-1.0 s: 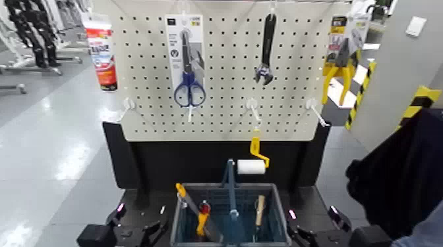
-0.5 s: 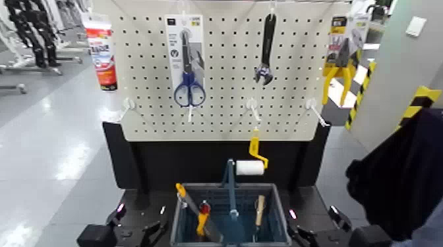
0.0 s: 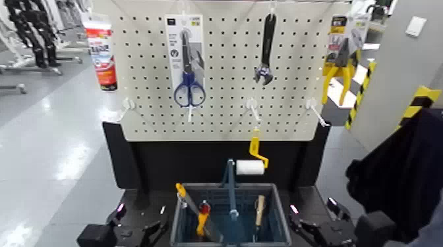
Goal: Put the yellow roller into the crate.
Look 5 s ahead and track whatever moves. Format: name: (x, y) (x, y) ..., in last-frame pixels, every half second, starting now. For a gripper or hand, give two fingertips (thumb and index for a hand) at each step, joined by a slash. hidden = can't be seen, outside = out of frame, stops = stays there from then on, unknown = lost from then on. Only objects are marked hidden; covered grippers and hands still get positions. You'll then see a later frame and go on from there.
robot's right gripper: (291, 212)/(329, 203) (293, 193)/(325, 179) (284, 181)/(310, 163) (274, 172)/(295, 152) (260, 165)/(279, 145) (249, 163)/(266, 142) (246, 155)/(255, 144) (248, 150)/(248, 149) stops

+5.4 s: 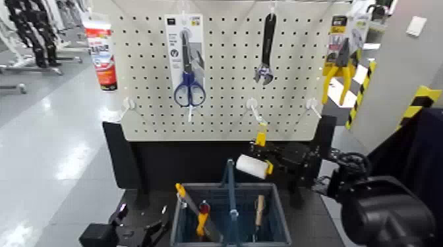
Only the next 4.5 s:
yellow paint roller: (257, 155) (264, 157) (272, 176) (260, 195) (248, 214) (236, 233) stops
human hand: outside outside outside outside outside (429, 179)/(422, 181) (441, 190)/(437, 191) (436, 172)/(429, 172) (411, 172)/(407, 177) (393, 177)/(392, 184)
robot's right gripper: (253, 146)/(253, 146) (261, 149)/(261, 149) (267, 168)/(268, 168) (258, 189)/(258, 189) (244, 196)/(245, 196) (240, 200)/(250, 189) (258, 199)/(280, 179) (273, 200)/(304, 184) (288, 208)/(326, 199) (292, 220)/(333, 213)

